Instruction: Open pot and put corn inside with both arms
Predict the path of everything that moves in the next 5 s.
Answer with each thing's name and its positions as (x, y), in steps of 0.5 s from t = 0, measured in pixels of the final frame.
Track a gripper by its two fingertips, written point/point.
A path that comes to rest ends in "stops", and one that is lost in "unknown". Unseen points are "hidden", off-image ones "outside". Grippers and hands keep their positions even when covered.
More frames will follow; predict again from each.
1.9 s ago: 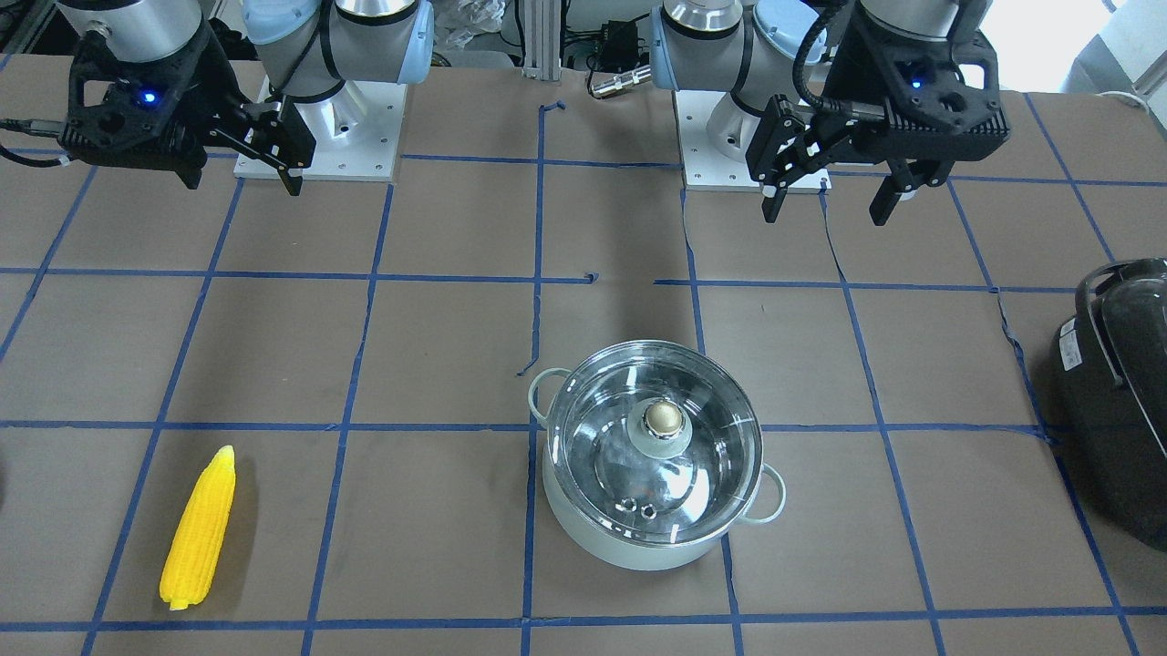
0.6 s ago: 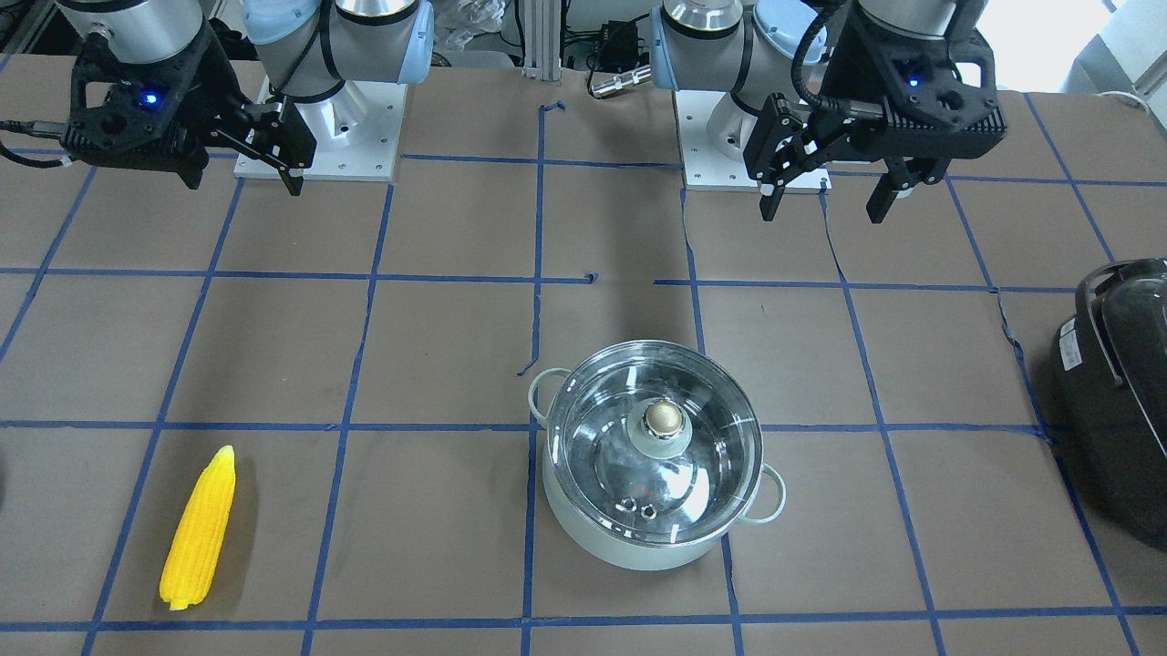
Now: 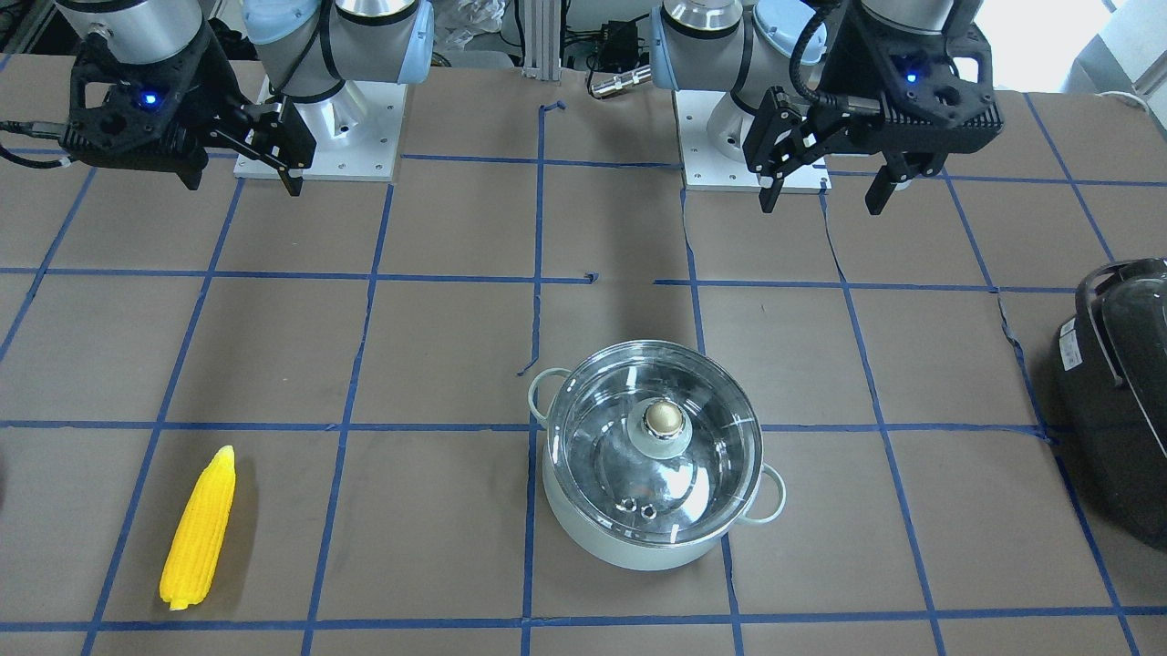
glass pot lid: (655, 439) (655, 439) (655, 439) (655, 439) (655, 439) (655, 439) (655, 439) (655, 439) (684, 437) (738, 433) (819, 439)
robot's left gripper: (865, 208)/(768, 207) (860, 203)/(764, 202) (858, 203)/(762, 201) (855, 216)/(760, 215) (810, 303)/(718, 306) (736, 384)/(652, 390) (713, 413)/(633, 421) (698, 422)/(623, 428) (680, 428)/(639, 431) (725, 413)/(680, 416) (879, 421)/(835, 426)
robot's right gripper: (294, 190)/(199, 184) (294, 190)/(199, 184) (295, 190)/(200, 184) (295, 191)/(201, 185) (295, 191)/(201, 185) (290, 200)/(196, 194) (237, 255)/(145, 249) (214, 367)/(126, 359) (220, 489)/(139, 482) (234, 531)/(157, 524) (244, 531)/(180, 526)

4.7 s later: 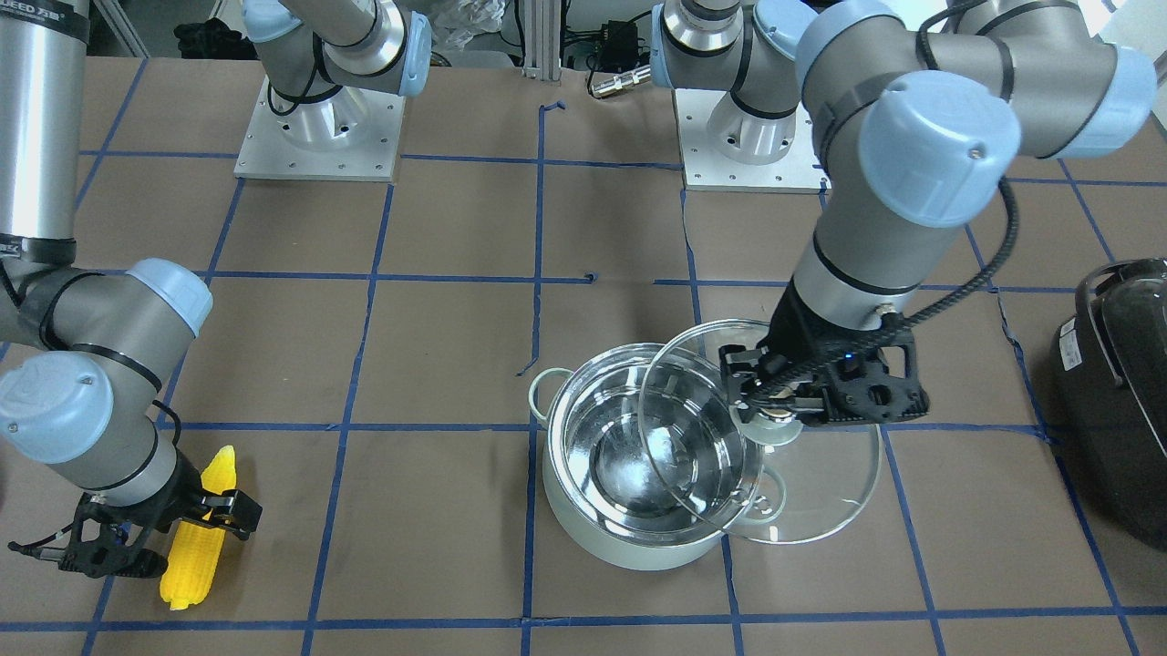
yellow corn cob: (201, 527) (196, 531) (213, 534) (385, 506) (586, 470) (623, 460) (631, 455) (638, 449) (636, 452) stops
glass pot lid: (760, 432) (858, 444) (928, 453) (921, 453) (908, 452) stops
robot's left gripper: (785, 412)/(740, 415) (930, 429)/(889, 433) (961, 444)/(925, 448) (949, 443)/(916, 447) (939, 439)/(906, 444) (950, 437)/(902, 445) (976, 416)/(914, 429) (983, 367)/(915, 381) (973, 308)/(900, 324) (871, 248)/(787, 261) (815, 205)/(727, 211)
robot's right gripper: (242, 532)/(168, 526) (230, 533)/(191, 529) (232, 535)/(194, 533) (423, 504)/(385, 504) (609, 462)/(576, 464) (666, 439)/(637, 441) (651, 430)/(625, 431) (661, 438)/(612, 436) (663, 432)/(581, 428) (510, 384)/(416, 373) (364, 294)/(270, 284)

